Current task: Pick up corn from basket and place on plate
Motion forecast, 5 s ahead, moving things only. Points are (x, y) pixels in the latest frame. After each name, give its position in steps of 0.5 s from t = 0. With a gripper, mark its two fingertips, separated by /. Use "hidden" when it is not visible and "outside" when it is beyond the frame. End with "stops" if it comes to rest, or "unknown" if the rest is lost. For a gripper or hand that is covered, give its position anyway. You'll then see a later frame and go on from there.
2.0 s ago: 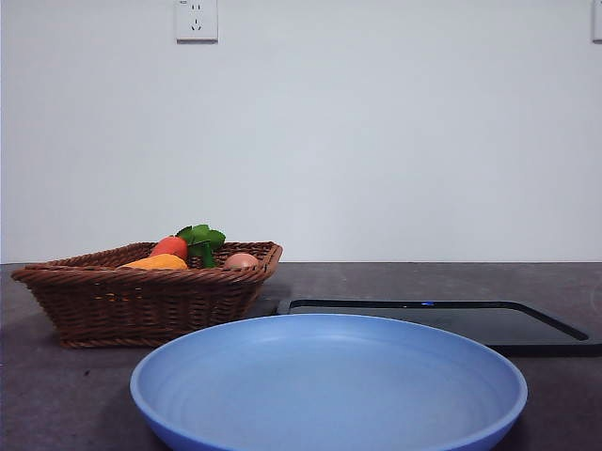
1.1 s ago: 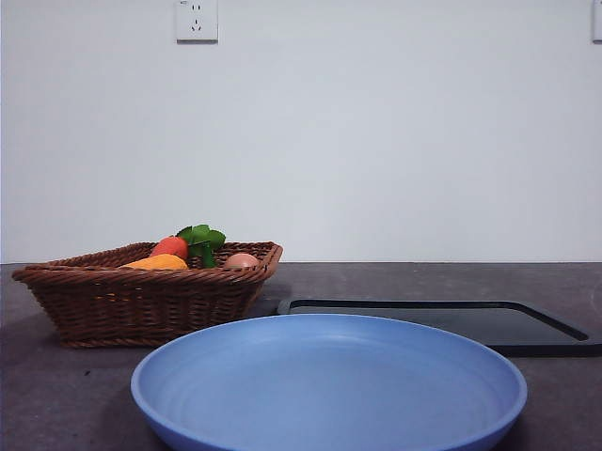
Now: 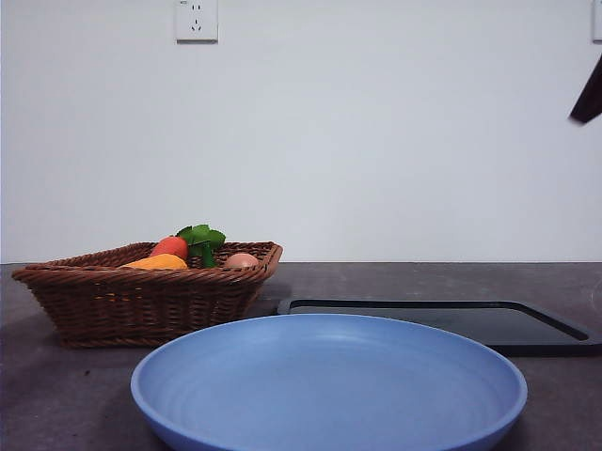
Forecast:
blue plate: (329, 389) (329, 389) (331, 390) (347, 356) (378, 228) (394, 129) (407, 105) (392, 166) (357, 213) (330, 224) (331, 225)
orange-yellow corn cob: (149, 274) (149, 274) (149, 274) (149, 274) hidden (149, 274) (150, 275) (161, 173) (225, 133) (307, 193) (315, 212)
left gripper: outside outside outside outside outside (119, 276)/(177, 276) (121, 286)/(168, 286) (137, 187)/(186, 188) (208, 148)/(263, 146) (295, 210)/(351, 203) (299, 208)/(364, 195)
right gripper: (574, 120)/(600, 160) (454, 273)/(506, 310) (442, 357)/(478, 362) (472, 319)/(485, 315) (508, 198)/(522, 197) (519, 119)/(532, 119) (530, 96)/(543, 96) (507, 146)/(519, 145) (464, 194)/(476, 193) (434, 214)/(446, 215) (435, 215)/(447, 216)

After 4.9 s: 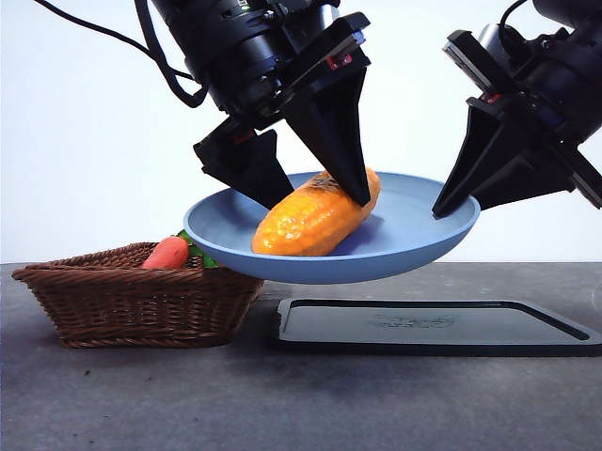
blue plate: (332, 227) (327, 214) (336, 210) (386, 244) (418, 280) (416, 299) (417, 304) stops
orange-yellow corn cob: (315, 216) (316, 197) (353, 200) (404, 240) (430, 280) (428, 295) stops
left gripper: (299, 216)/(365, 205) (298, 178)/(363, 157) (312, 117)/(374, 79) (314, 74)/(373, 27) (313, 53)/(370, 2) (312, 53)/(370, 2) (311, 53)/(368, 2) (314, 49)/(353, 15) (322, 41)/(337, 28) (345, 22)/(353, 15) (334, 6)/(342, 2)
right gripper: (435, 216)/(448, 217) (432, 212)/(444, 213) (441, 208)/(453, 211) (478, 245)/(488, 247) (500, 284)/(509, 285) (493, 297)/(509, 311) (507, 258)/(536, 279) (554, 146)/(576, 162) (589, 64)/(599, 74) (588, 63)/(595, 70) (587, 62)/(594, 69)

